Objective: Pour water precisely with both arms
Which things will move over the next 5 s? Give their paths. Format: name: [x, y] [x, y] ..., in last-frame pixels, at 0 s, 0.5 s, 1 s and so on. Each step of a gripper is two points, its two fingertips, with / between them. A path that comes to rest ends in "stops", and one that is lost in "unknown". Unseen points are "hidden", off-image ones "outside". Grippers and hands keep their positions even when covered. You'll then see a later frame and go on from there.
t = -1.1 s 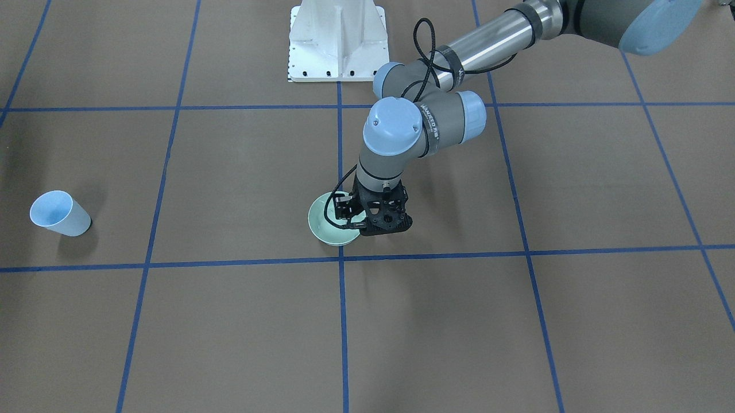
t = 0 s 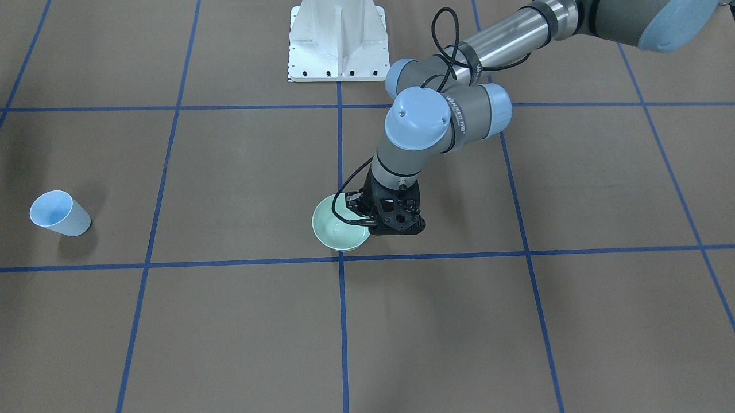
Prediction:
light green bowl: [341, 223] [429, 212] [517, 202] [570, 197] [590, 195] [609, 193] stops
robot's left gripper: [371, 218]/[370, 218] [441, 219]/[441, 219] [536, 211]/[535, 211] [620, 194]/[619, 194] [639, 190]/[639, 190] [645, 195]/[633, 191] [681, 197]/[642, 185] outside/[704, 179] outside outside outside

